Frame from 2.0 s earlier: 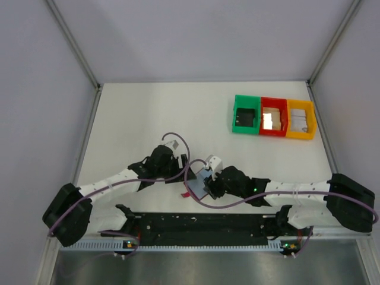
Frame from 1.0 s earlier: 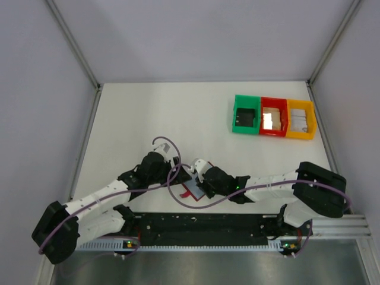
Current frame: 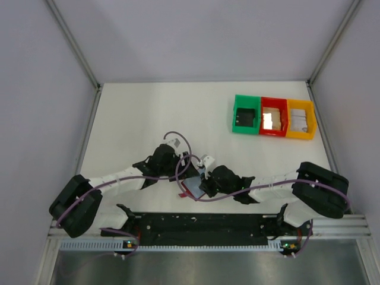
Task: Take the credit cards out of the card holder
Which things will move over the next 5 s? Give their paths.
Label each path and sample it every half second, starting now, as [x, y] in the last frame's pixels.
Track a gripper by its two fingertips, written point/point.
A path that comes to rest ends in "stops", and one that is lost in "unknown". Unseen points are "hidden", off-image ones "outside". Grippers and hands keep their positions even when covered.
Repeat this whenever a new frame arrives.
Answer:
robot's left gripper: [187, 177]/[199, 174] [191, 180]/[202, 177] [199, 176]/[209, 173] [189, 171]/[201, 169] [183, 180]/[192, 178] [186, 182]/[194, 180] [188, 181]/[195, 179] [187, 178]/[194, 176] [179, 178]/[187, 175] [181, 180]/[188, 177] [184, 180]/[192, 178]
robot's right gripper: [200, 187]/[200, 187] [201, 187]/[202, 186] [208, 178]/[213, 174] [207, 187]/[212, 183] [206, 188]/[210, 182] [205, 187]/[210, 181] [205, 187]/[210, 181] [205, 194]/[210, 186] [200, 195]/[205, 186] [202, 190]/[204, 187] [204, 188]/[204, 188]

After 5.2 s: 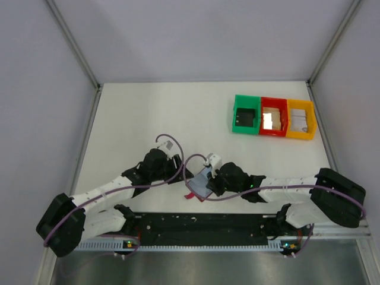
robot's left gripper: [186, 178]/[193, 176] [194, 181]/[204, 178] [206, 178]/[215, 175] [217, 177]/[225, 174] [217, 176]/[226, 173] [219, 168]/[228, 165] [201, 163]/[209, 161] [198, 181]/[202, 180] [191, 188]/[192, 188] [180, 177]/[185, 177] [189, 182]/[193, 182]
robot's right gripper: [206, 186]/[206, 186] [208, 184]/[208, 184] [209, 180]/[212, 177] [220, 178]/[222, 177] [221, 177]/[222, 177] [215, 175]/[216, 175] [215, 173]/[216, 173] [219, 177]/[219, 177] [217, 181]/[218, 181] [203, 177]/[206, 176] [201, 180]/[203, 179]

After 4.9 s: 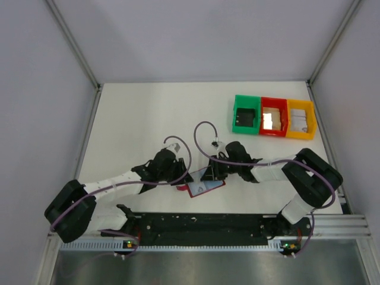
silver credit card: [198, 184] [198, 184] [199, 183] [202, 183] [204, 183] [204, 183] [204, 183] [206, 182] [206, 182] [211, 179] [217, 173]
robot's left gripper: [189, 181]/[193, 180] [191, 185]/[192, 185] [192, 185]/[192, 185] [191, 185]/[191, 185] [192, 179]/[196, 177] [197, 178]/[197, 178] [195, 179]/[195, 179] [195, 179]/[195, 179] [195, 179]/[195, 179] [192, 180]/[192, 180] [186, 180]/[188, 179]
robot's right gripper: [201, 180]/[203, 179] [200, 181]/[203, 180] [203, 180]/[203, 180] [208, 178]/[208, 178] [208, 180]/[208, 180] [207, 180]/[207, 180] [207, 180]/[207, 180] [211, 178]/[211, 178] [208, 180]/[209, 180] [214, 176]/[214, 176] [222, 172]/[222, 172]

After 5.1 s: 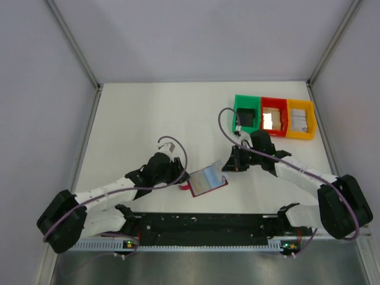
silver credit card: [218, 172] [215, 167] [212, 174] [209, 168] [205, 163] [205, 161] [209, 157] [236, 144] [284, 125] [300, 120] [299, 121]
robot's left gripper: [184, 177]/[190, 176] [198, 155]/[205, 170] [207, 169]/[207, 173] [202, 167]/[202, 167] [198, 161]/[198, 161] [197, 159]/[197, 159] [198, 159]/[198, 159] [174, 142]/[185, 156] [147, 144]/[167, 154] [157, 149]/[175, 161] [159, 152]/[176, 165]
robot's right gripper: [222, 169]/[222, 169] [217, 165]/[217, 165] [215, 175]/[215, 175] [216, 171]/[218, 165] [214, 161]/[216, 154] [217, 154]/[220, 148] [215, 157]/[215, 157] [234, 139]/[234, 139] [294, 125]/[294, 125] [309, 112]/[309, 112] [301, 121]/[301, 121]

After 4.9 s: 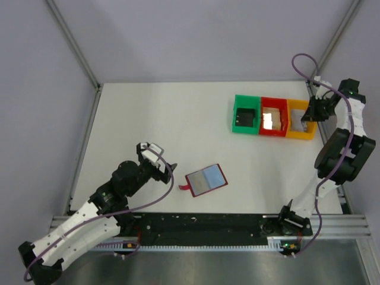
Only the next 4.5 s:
robot's left gripper: [159, 152]/[176, 164] [158, 153]/[176, 165] [159, 153]/[176, 166] [159, 153]/[176, 166] [158, 154]/[176, 165] [159, 154]/[176, 166] [159, 154]/[177, 165] [160, 156]/[177, 166] [162, 178]/[178, 181] [153, 186]/[168, 181]
robot's right gripper: [301, 120]/[301, 120] [300, 123]/[300, 123] [303, 123]/[304, 123] [303, 114]/[312, 113] [295, 117]/[299, 118] [297, 121]/[300, 123] [299, 118]/[303, 119] [262, 104]/[280, 102] [223, 161]/[238, 158] [231, 163]/[248, 163]

